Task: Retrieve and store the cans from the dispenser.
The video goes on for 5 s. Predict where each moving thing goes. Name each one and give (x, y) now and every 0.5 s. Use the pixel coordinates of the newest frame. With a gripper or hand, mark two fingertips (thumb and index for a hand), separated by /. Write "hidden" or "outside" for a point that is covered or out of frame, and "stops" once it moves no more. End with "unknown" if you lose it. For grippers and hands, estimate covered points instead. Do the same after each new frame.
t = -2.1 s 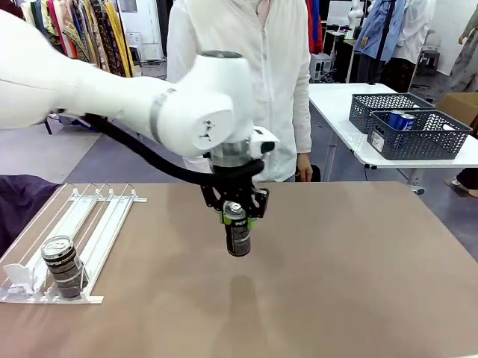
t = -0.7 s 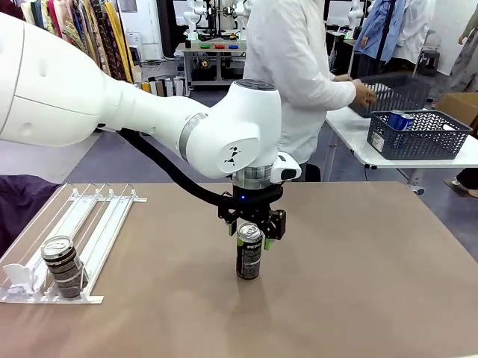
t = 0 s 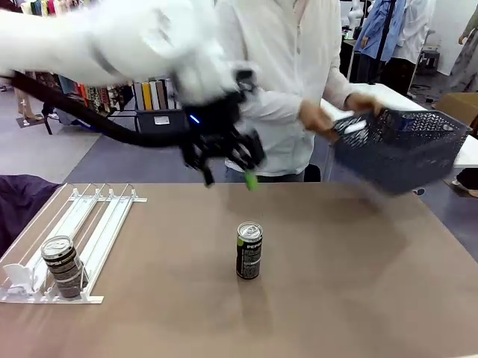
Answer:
black Pepsi can with green band: (249, 251) (249, 251) (249, 251) (249, 251) (250, 250) (254, 247) (259, 244) (276, 235) (343, 201) (359, 196) (359, 196)
dark gray plastic basket: (399, 151) (355, 210) (360, 217) (364, 222) stops
hand on the left: (333, 125)/(337, 136) (302, 163)/(298, 177) (261, 175)/(257, 186) (230, 186)/(224, 193) (237, 190)/(231, 197) (251, 201)/(243, 210) (264, 213)/(254, 223) (289, 216)/(278, 227) (353, 183)/(352, 193) (338, 157)/(342, 160) (271, 170)/(269, 176)
hand on the right: (370, 107)/(378, 113) (354, 157)/(359, 166) (334, 168)/(339, 175) (317, 177)/(323, 182) outside outside outside (305, 175)/(309, 181) outside (315, 172)/(319, 179) (316, 174)/(321, 181)
robot's left gripper: (255, 194)/(217, 190) (111, 117)/(88, 147) (7, 139)/(11, 182) (1, 144)/(7, 187) (2, 144)/(7, 187) (6, 149)/(7, 191) (56, 223)/(17, 241) (55, 238)/(10, 245) (56, 237)/(12, 244) (74, 243)/(31, 250) (80, 251)/(37, 257)

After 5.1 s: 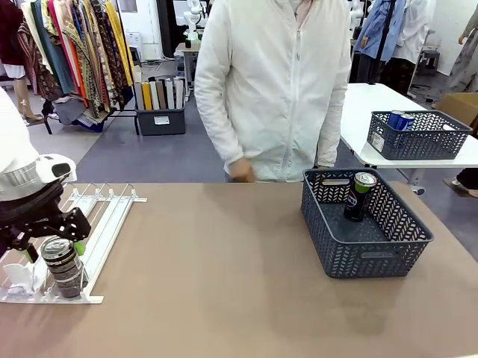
black soda can with white print: (65, 267) (65, 267) (59, 261) (46, 246) (33, 232) (29, 230) (77, 213) (189, 227) (221, 231) stops
hand on the left: (253, 178)/(249, 186) (239, 180)/(234, 188) (231, 183)/(226, 191) (226, 187)/(221, 195) (215, 190)/(210, 198) outside outside outside outside outside outside
hand on the right: (317, 175)/(321, 181) (316, 174)/(321, 181) (316, 174)/(321, 181) outside outside (285, 186)/(290, 193) (288, 185)/(292, 192) (290, 185)/(294, 192) stops
robot's left gripper: (81, 253)/(37, 258) (82, 254)/(38, 259) (76, 258)/(47, 261) (74, 254)/(45, 257) (38, 216)/(3, 216) (39, 222)/(4, 223) (72, 210)/(40, 209) (214, 222)/(191, 217) (235, 229)/(214, 222) (236, 229)/(214, 222) (243, 206)/(209, 200)

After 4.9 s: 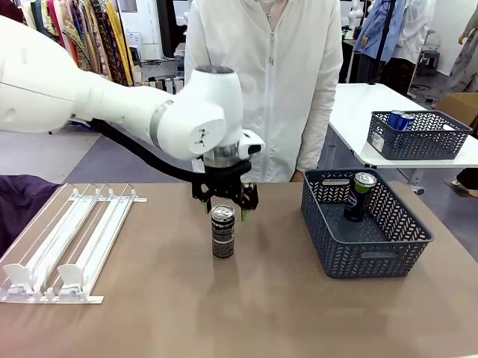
black Pepsi can with green band: (359, 196) (359, 196) (359, 196) (359, 196) (359, 196) (359, 196) (359, 196) (359, 196) (359, 196) (361, 172) (370, 127)
black soda can with white print: (223, 231) (223, 231) (252, 209) (310, 184) (330, 197) (331, 198) (331, 198) (331, 198) (331, 198) (342, 179) (364, 135)
dark gray plastic basket: (364, 222) (364, 222) (364, 222) (364, 222) (364, 222) (364, 222) (364, 222) (364, 222) (364, 222) (374, 196) (394, 142)
hand on the left: outside outside (259, 182)/(250, 196) (317, 163)/(310, 177) (326, 171)/(319, 181) (278, 154)/(273, 161) (244, 175)/(239, 183) (276, 165)/(271, 169) (306, 173)/(303, 190) (329, 164)/(331, 180) (362, 127)/(368, 138)
hand on the right: (292, 183)/(297, 190) (295, 182)/(299, 189) (300, 180)/(304, 187) (305, 177)/(309, 184) outside outside outside (335, 164)/(345, 167) (363, 170)/(377, 177) (361, 150)/(374, 153) (358, 108)/(370, 107)
robot's left gripper: (243, 218)/(211, 210) (194, 166)/(153, 163) (58, 169)/(27, 194) outside outside stops

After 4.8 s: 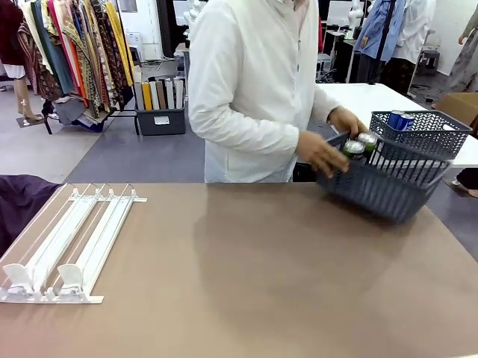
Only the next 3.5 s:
black Pepsi can with green band: (362, 154) (382, 86) (364, 89) (366, 109) stops
black soda can with white print: (350, 164) (385, 92) (372, 94) (373, 113) stops
dark gray plastic basket: (382, 176) (414, 92) (389, 93) (388, 113) stops
hand on the left: (342, 155)/(347, 168) (393, 85)/(398, 93) (382, 87)/(386, 94) (366, 116)/(368, 122) (292, 164)/(286, 175) (232, 182)/(227, 190) outside outside
hand on the right: (354, 134)/(366, 133) (364, 69)/(376, 68) (349, 71)/(358, 70) outside (313, 162)/(319, 163) (298, 182)/(304, 185) (285, 185)/(291, 191) (287, 185)/(292, 192)

